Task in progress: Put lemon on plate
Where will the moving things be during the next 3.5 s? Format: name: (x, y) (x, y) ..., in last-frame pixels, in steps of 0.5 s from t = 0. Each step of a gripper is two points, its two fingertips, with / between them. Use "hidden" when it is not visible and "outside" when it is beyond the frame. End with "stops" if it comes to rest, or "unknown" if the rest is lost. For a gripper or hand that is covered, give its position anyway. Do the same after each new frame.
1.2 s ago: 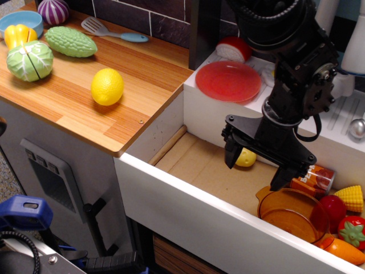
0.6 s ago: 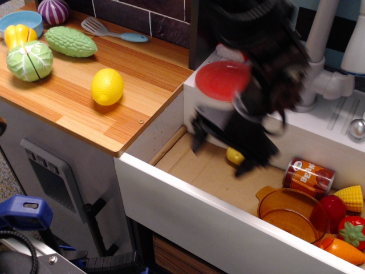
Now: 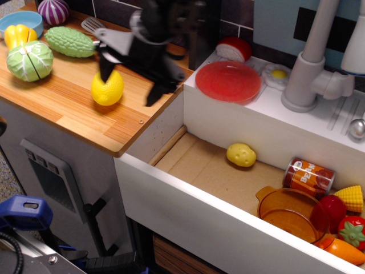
yellow lemon: (107, 87) (107, 87) (101, 85) (99, 85) (98, 84) (103, 85) (164, 65) (236, 52)
black robot gripper: (104, 82)/(148, 106) (80, 83)/(122, 102) (75, 81)/(115, 98) (75, 82)/(113, 97) (79, 85)/(114, 100) (89, 86)/(120, 104) (158, 69)/(178, 90) (236, 54)/(243, 77)

